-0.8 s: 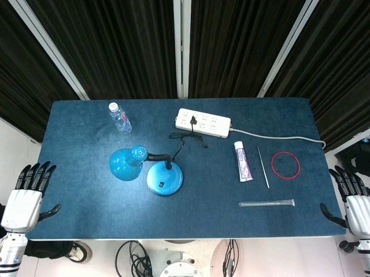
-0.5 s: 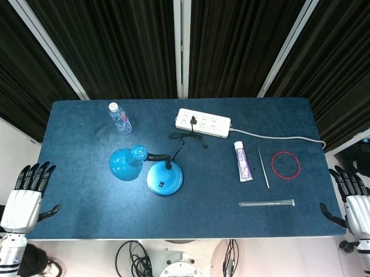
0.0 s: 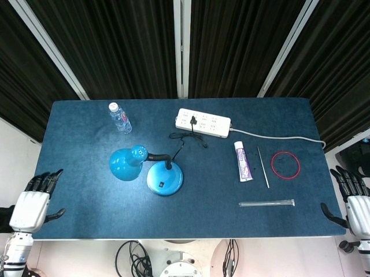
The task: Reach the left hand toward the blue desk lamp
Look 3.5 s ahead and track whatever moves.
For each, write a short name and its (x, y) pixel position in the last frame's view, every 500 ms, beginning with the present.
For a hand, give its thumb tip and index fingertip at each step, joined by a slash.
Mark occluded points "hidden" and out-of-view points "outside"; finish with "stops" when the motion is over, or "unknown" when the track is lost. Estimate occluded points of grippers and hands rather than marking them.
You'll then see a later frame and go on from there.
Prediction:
left robot hand: (65, 209)/(62, 170) (102, 205)/(103, 177) (130, 206)/(138, 182) (144, 209)/(157, 184) (147, 209)/(162, 184) (146, 207)/(160, 182) (123, 198)/(132, 172) (92, 188)/(95, 161)

